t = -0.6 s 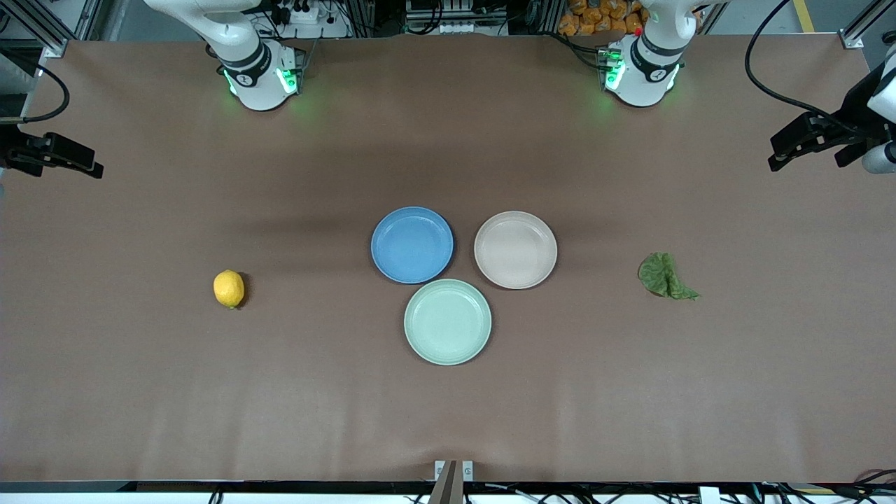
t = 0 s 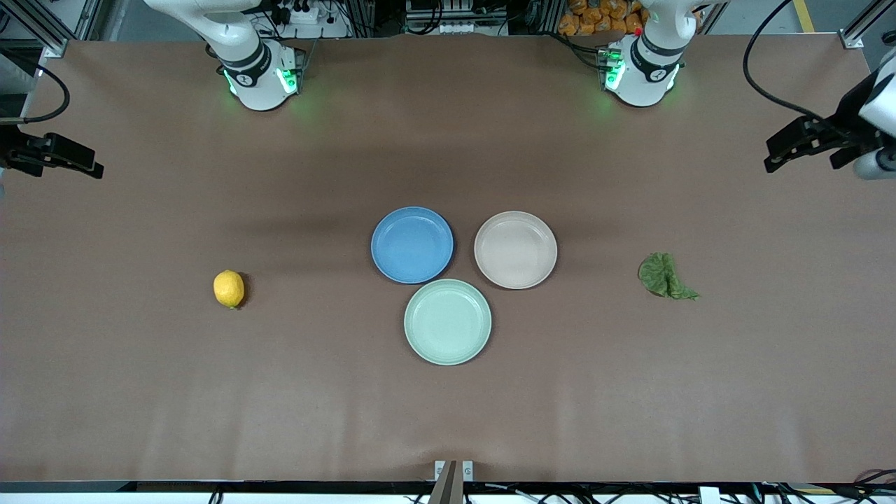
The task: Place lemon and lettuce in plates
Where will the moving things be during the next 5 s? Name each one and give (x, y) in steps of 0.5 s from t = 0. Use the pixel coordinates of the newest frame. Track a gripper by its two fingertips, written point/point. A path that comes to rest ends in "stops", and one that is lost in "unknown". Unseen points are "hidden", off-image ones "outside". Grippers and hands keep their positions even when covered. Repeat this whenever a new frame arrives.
yellow lemon: (228, 288) (228, 288) (228, 288) (228, 288) (228, 288) (229, 289) (231, 290) (238, 292) (249, 292) (315, 285) (378, 262)
green lettuce leaf: (665, 277) (665, 277) (665, 277) (665, 277) (665, 277) (666, 278) (668, 281) (661, 285) (637, 284) (575, 268) (523, 253)
robot's left gripper: (768, 169)/(827, 165) (724, 215)/(775, 211) (685, 255)/(728, 254) (660, 274)/(698, 274) (656, 277)/(689, 276) (662, 279)/(678, 278) (672, 283)/(673, 283) (676, 287)/(677, 287) (643, 286)/(644, 286) (574, 272)/(575, 272) (527, 258)/(528, 258)
robot's right gripper: (46, 171)/(101, 173) (63, 185)/(116, 186) (125, 242)/(170, 243) (169, 279)/(209, 280) (192, 288)/(230, 286) (209, 286)/(244, 284) (224, 285)/(256, 283) (232, 283)/(253, 282) (241, 286)/(262, 284) (310, 282)/(332, 280) (371, 255)/(393, 254)

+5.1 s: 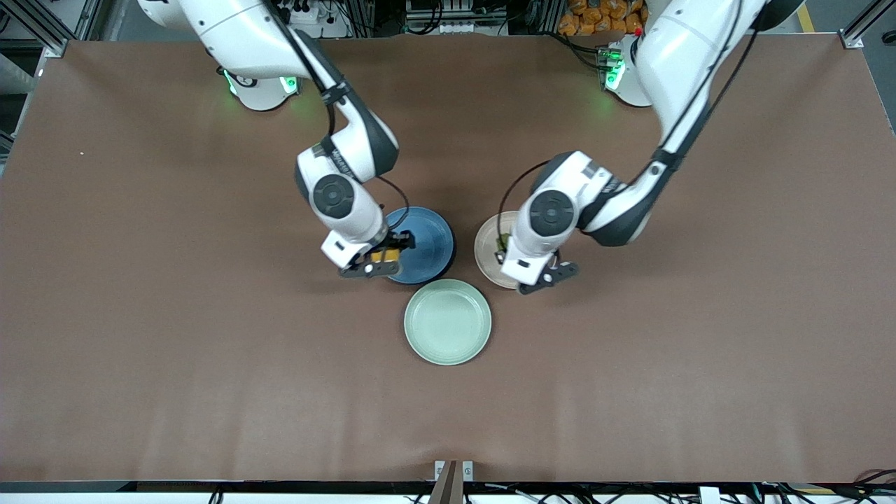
robot's left gripper: (518, 255)/(519, 255) (501, 260)/(514, 253) (527, 284)/(564, 270) (612, 268)/(659, 260) (691, 234)/(744, 228) (734, 201)/(791, 192) (747, 184)/(805, 177) (751, 175)/(810, 170) (759, 173)/(818, 171) (753, 172)/(812, 170) (761, 171)/(821, 169)
robot's right gripper: (378, 251)/(401, 249) (391, 256)/(415, 253) (387, 262)/(423, 258) (355, 276)/(394, 274) (273, 287)/(313, 281) (191, 289)/(236, 283) (146, 261)/(196, 256) (103, 206)/(159, 201) (77, 172)/(135, 168) (46, 165)/(104, 165) (47, 170)/(105, 169)

